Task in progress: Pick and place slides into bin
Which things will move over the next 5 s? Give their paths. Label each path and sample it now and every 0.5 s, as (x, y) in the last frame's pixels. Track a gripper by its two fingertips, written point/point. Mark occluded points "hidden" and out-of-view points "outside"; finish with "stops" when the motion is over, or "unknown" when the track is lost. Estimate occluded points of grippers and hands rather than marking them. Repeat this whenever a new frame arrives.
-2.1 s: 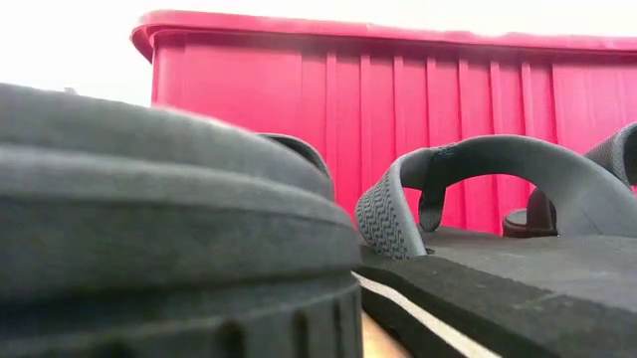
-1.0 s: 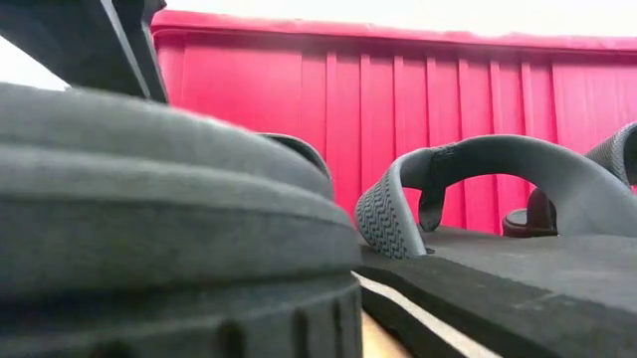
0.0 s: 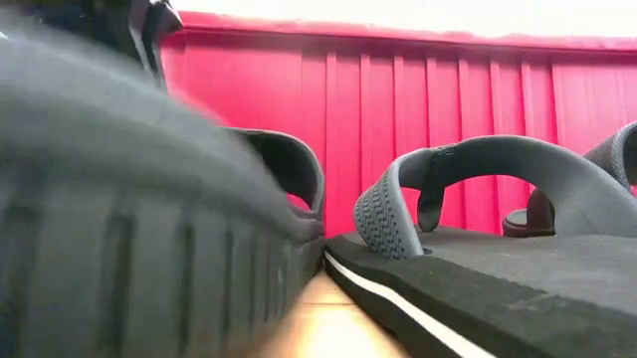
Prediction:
black slide sandal: (147, 204) hidden hidden hidden (276, 8) (273, 14) hidden hidden hidden hidden hidden
left gripper: (173, 133)/(159, 137) outside outside outside outside outside (264, 81)/(252, 83) (263, 100)/(247, 102) (267, 106)/(244, 108) (272, 112)/(240, 115) (264, 93)/(231, 96)

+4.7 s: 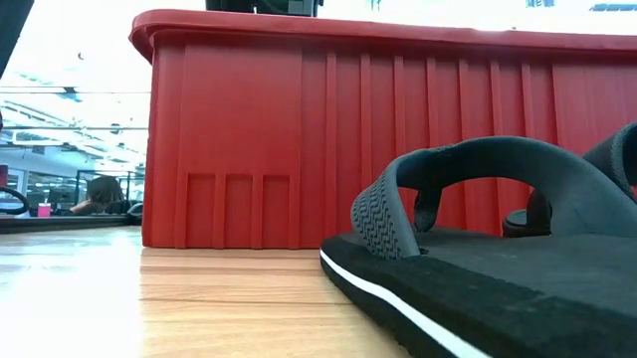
left gripper: (274, 114)/(239, 117) (258, 80)/(225, 82) (245, 52)/(214, 54) outside outside outside outside outside outside outside outside

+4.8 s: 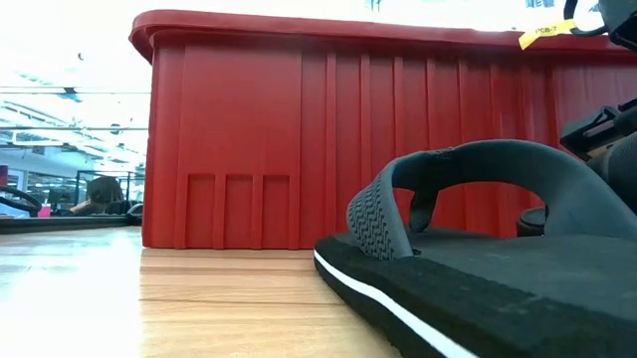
black slide sandal: (601, 195) (601, 185) (601, 175) (601, 169) hidden hidden hidden (490, 162) stops
right gripper: (631, 163)/(622, 177) (631, 149)/(622, 162) (631, 136)/(623, 148) (631, 127)/(623, 139) outside outside outside outside outside outside outside

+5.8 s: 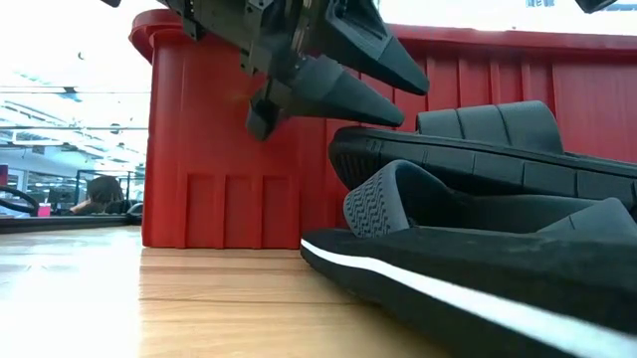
black slide sandal: (490, 162) (493, 165) (497, 168) (502, 167) (504, 167) (501, 167) (500, 167) (500, 167) (494, 171) (491, 174) (491, 177)
left gripper: (426, 89)/(402, 121) (437, 98)/(414, 128) (449, 107)/(426, 135) (446, 120)/(436, 132) (447, 118)/(439, 131) (457, 102)/(436, 131) (461, 97)/(433, 132) (460, 98)/(433, 132) (457, 103)/(428, 135) (455, 110)/(426, 137) (454, 114)/(426, 138)

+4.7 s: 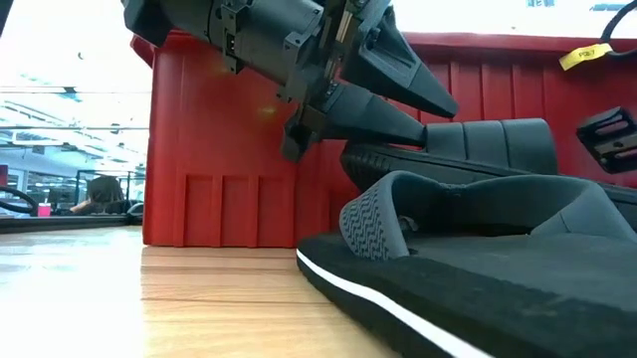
black slide sandal: (492, 175) (491, 178) (491, 178) (494, 172) (509, 143) (522, 101) (536, 47) hidden (445, 3) hidden hidden
left gripper: (455, 112)/(427, 138) (454, 114)/(426, 138) (449, 122)/(433, 137) (450, 121)/(443, 129) (475, 87)/(466, 98) (497, 27)/(485, 40) outside outside outside (342, 32)/(315, 48) (322, 25)/(298, 33)

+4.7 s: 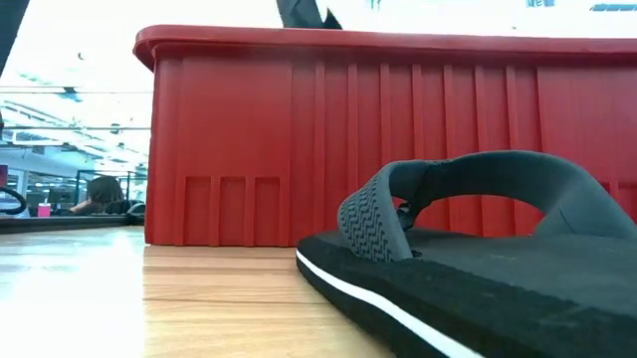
left gripper: (342, 32)/(315, 48) (309, 20)/(287, 24) (316, 24)/(294, 30) (320, 33)/(304, 40) (328, 62)/(307, 67) (336, 90)/(311, 95) (340, 107)/(314, 111) (338, 104)/(316, 108) (337, 102)/(318, 106) stops

